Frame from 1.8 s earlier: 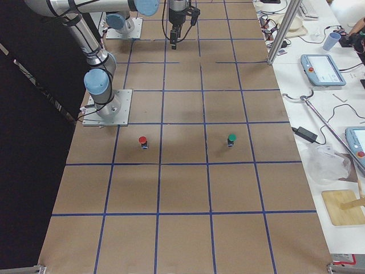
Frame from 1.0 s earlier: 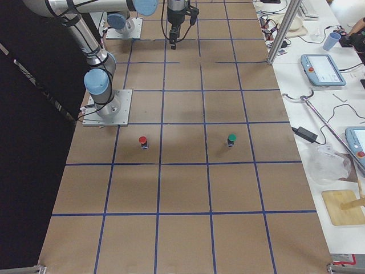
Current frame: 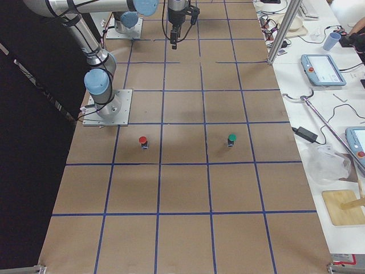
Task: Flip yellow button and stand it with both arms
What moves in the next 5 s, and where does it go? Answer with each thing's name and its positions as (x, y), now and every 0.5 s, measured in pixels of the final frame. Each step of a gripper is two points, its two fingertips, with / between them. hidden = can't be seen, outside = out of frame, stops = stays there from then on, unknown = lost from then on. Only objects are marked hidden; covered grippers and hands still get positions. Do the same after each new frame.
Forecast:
robot's left gripper: outside outside outside/(189, 2) (194, 2)/(187, 5) (194, 4)/(188, 6) (193, 5)/(188, 7) (193, 5)/(188, 7) (193, 6)/(188, 8) (190, 6)/(188, 7) (191, 3)/(188, 4) (193, 1)/(190, 1)

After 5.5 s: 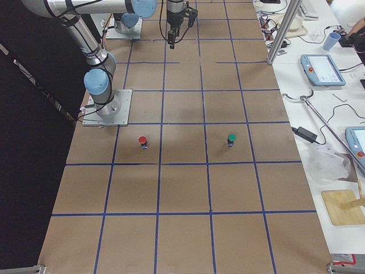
robot's right gripper: (177, 38)/(172, 49) (190, 23)/(178, 35) (200, 4)/(184, 12) outside outside outside outside outside outside outside outside

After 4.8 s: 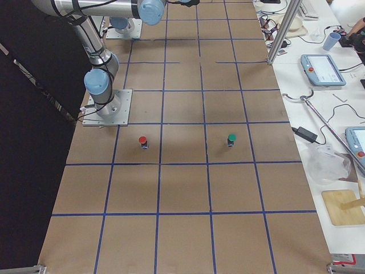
yellow push button: hidden hidden hidden hidden hidden hidden hidden (183, 102) (183, 110) (184, 125) (184, 134)
robot's right gripper: outside outside outside outside (200, 4)/(192, 6) (185, 36)/(179, 40) (180, 66)/(177, 71) (184, 92)/(183, 97) (183, 107)/(183, 113) (184, 124)/(184, 130) (183, 132)/(184, 138)

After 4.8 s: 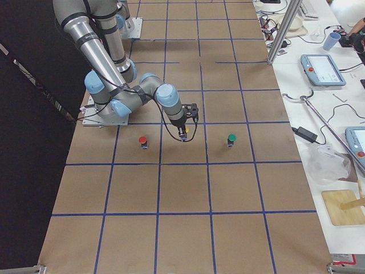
robot's right gripper: (183, 129)/(184, 136) (182, 133)/(183, 140) (183, 133)/(184, 140) (183, 134)/(184, 141) (184, 134)/(185, 141) (184, 135)/(185, 142) (183, 134)/(184, 143) (183, 133)/(185, 146) (181, 120)/(181, 137) (173, 83)/(169, 98) (173, 66)/(168, 79)

